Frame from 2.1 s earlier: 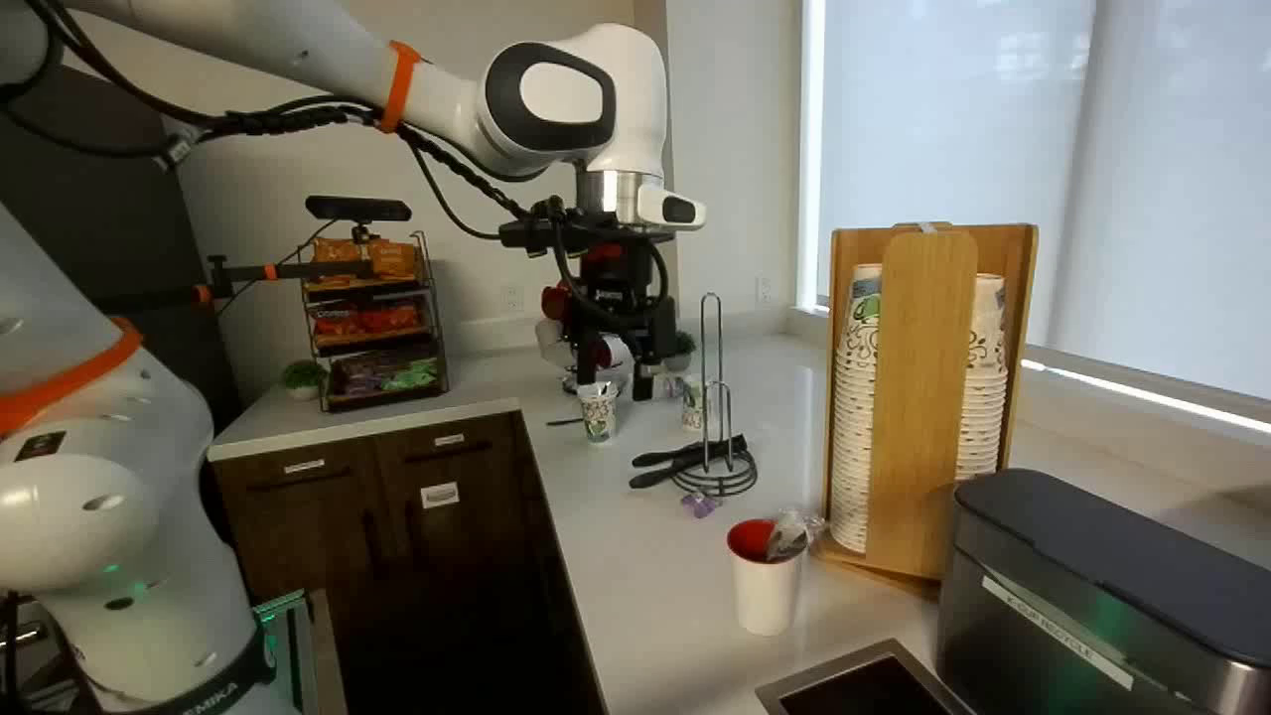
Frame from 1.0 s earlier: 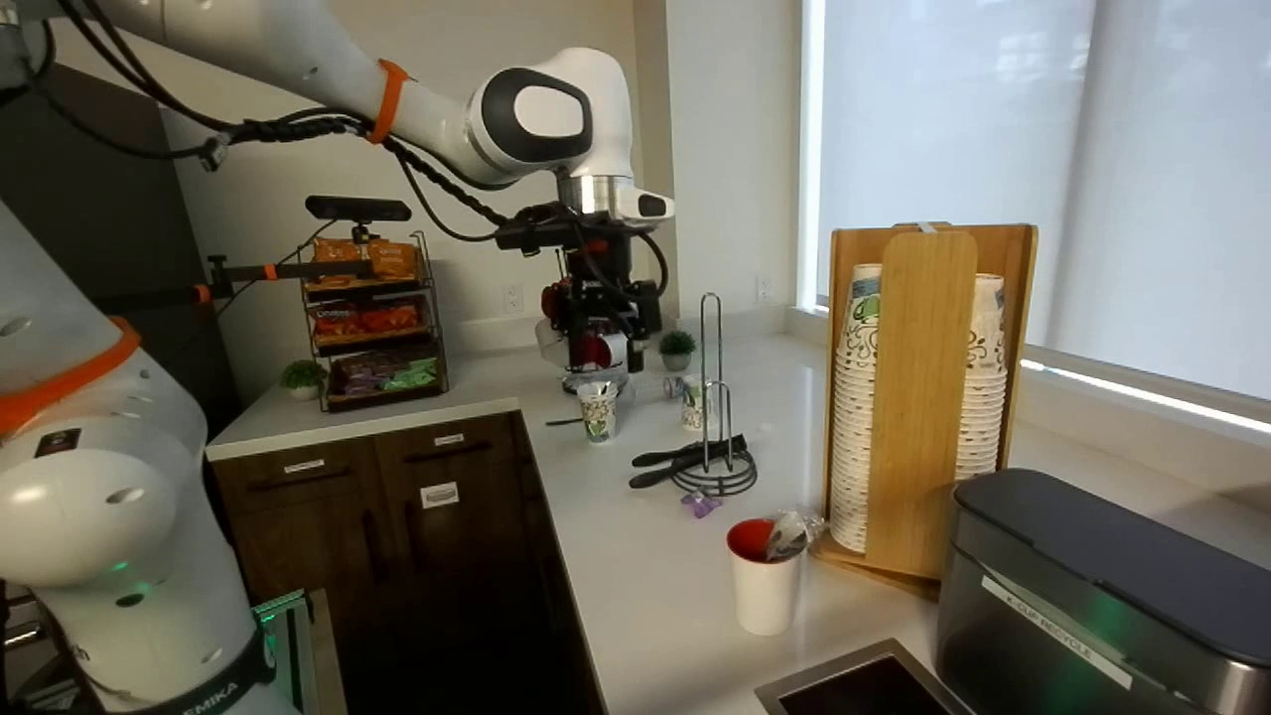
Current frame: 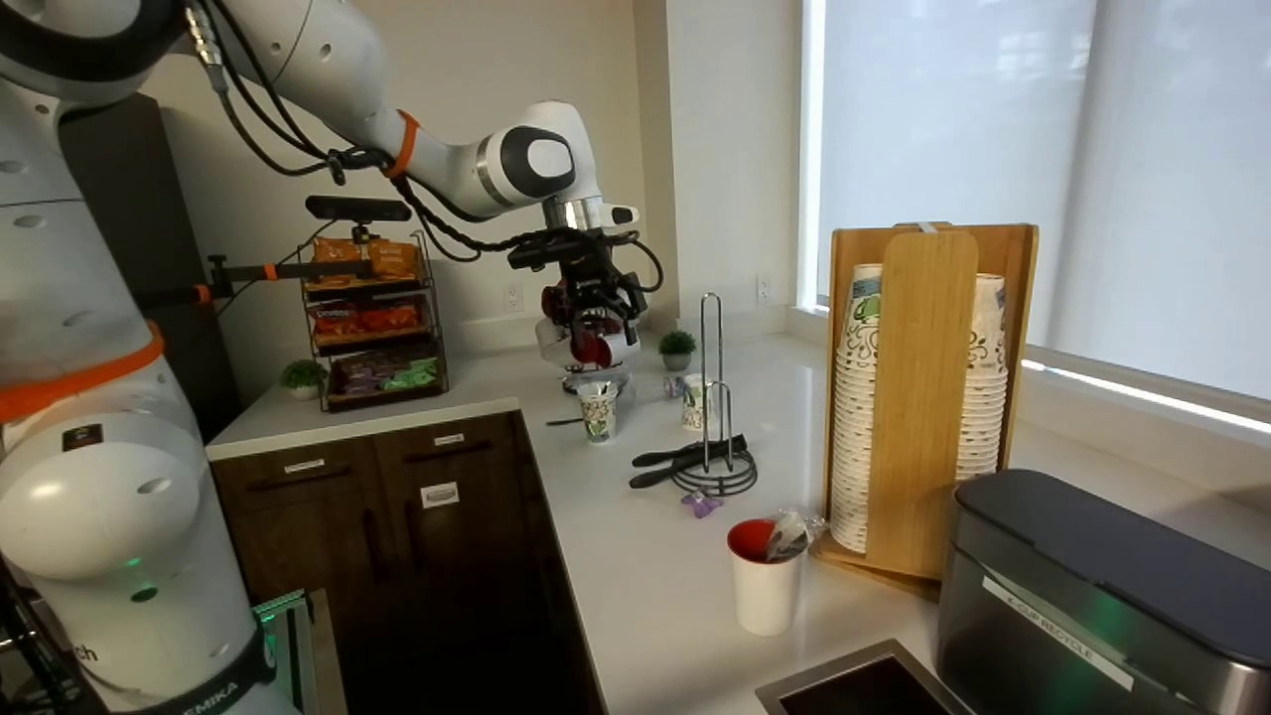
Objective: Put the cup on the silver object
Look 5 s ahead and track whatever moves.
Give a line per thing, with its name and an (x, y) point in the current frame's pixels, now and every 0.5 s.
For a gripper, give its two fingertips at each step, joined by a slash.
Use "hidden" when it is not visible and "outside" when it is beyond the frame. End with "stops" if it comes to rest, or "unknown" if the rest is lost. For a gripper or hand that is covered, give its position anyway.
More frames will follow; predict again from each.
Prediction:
gripper: (632, 344)/(584, 350) (632, 342)/(585, 347) (659, 323)/(623, 326) (683, 329)/(650, 333) (681, 329)/(648, 332) (681, 344)/(649, 345) (684, 348)/(654, 350) (692, 364)/(661, 361) (697, 363)/(664, 361) (686, 360)/(654, 357) (698, 363)/(664, 365)

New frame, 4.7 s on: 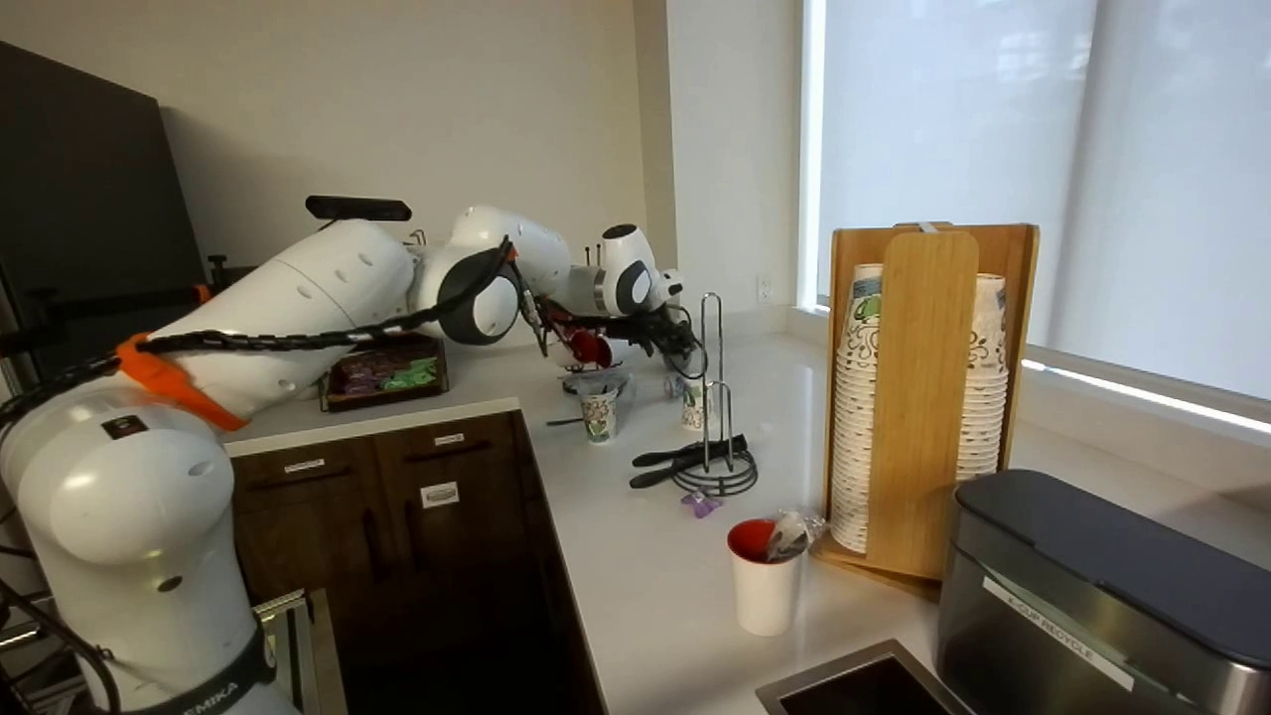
gripper: (686, 357)/(653, 355) (701, 366)/(666, 367) (694, 368)/(666, 368) (698, 368)/(668, 369) (697, 372)/(671, 373) (694, 378)/(668, 378) (692, 378)/(668, 377) (697, 373)/(664, 372) (703, 366)/(667, 371) (701, 374)/(672, 378) (690, 371)/(682, 372)

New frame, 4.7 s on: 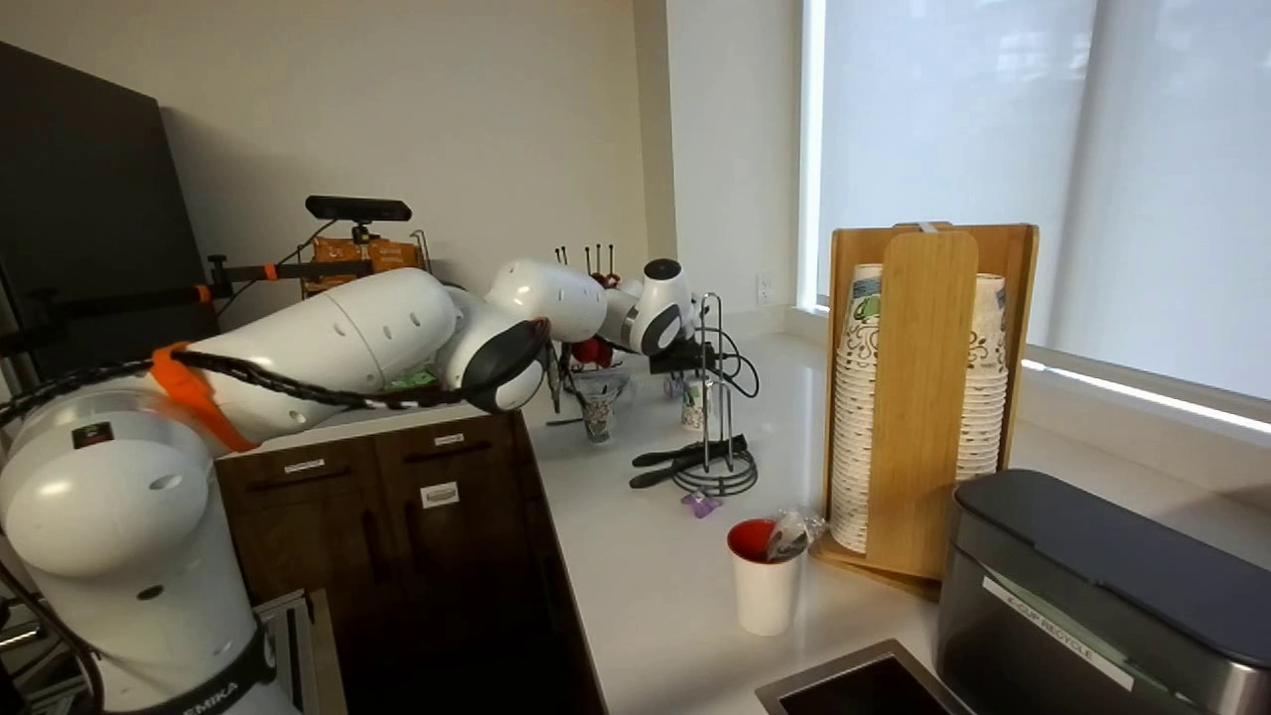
patterned paper cup: (695, 403) (695, 403) (695, 403) (695, 403) (695, 403) (695, 402) (696, 399) (700, 375) (708, 328) (716, 273) (725, 219)
gripper: (697, 374)/(675, 377) (689, 371)/(687, 371) (700, 371)/(686, 372) (708, 367)/(674, 369) (706, 372)/(674, 374) (695, 376)/(679, 377) (687, 376)/(686, 376) (686, 356)/(685, 356) (690, 296)/(689, 296) (694, 236)/(693, 236) (714, 186)/(713, 186)

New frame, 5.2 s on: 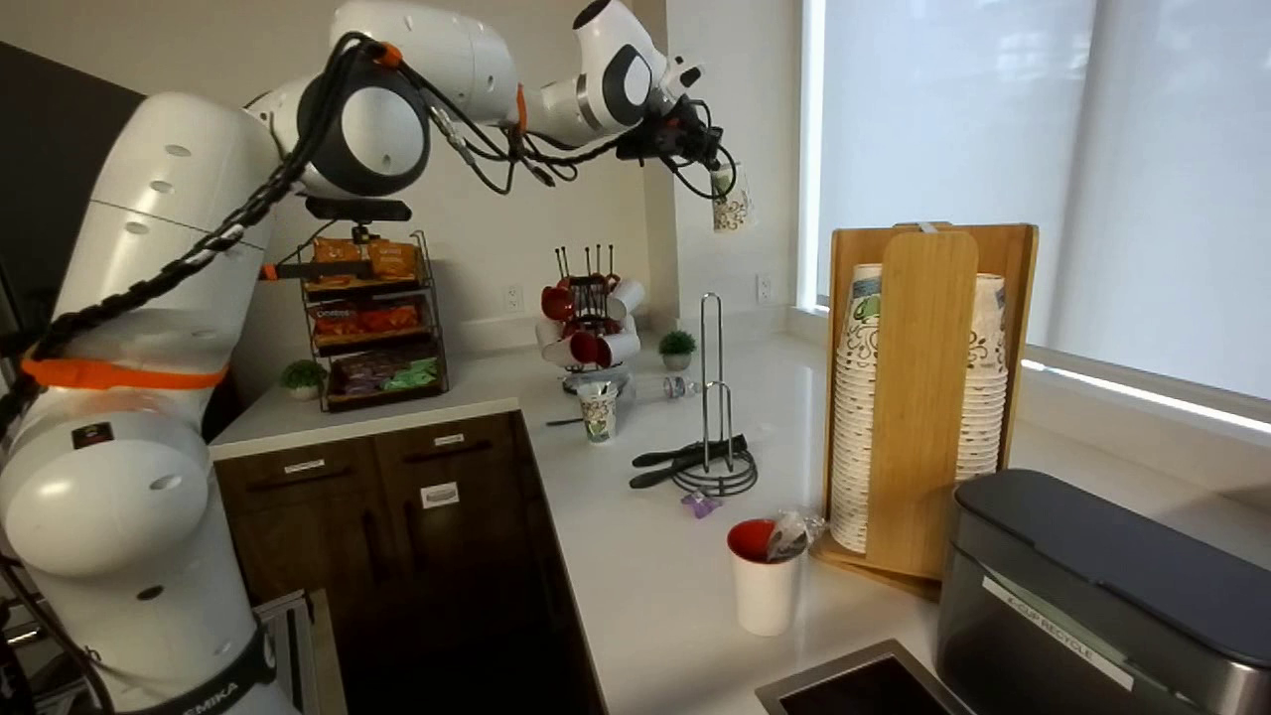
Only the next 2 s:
patterned paper cup: (729, 197) (715, 210) (708, 223) (711, 235) (714, 247)
gripper: (718, 169)/(717, 169) (708, 164)/(707, 164) (695, 201)/(695, 201) (703, 244)/(702, 244) (700, 216)/(699, 216)

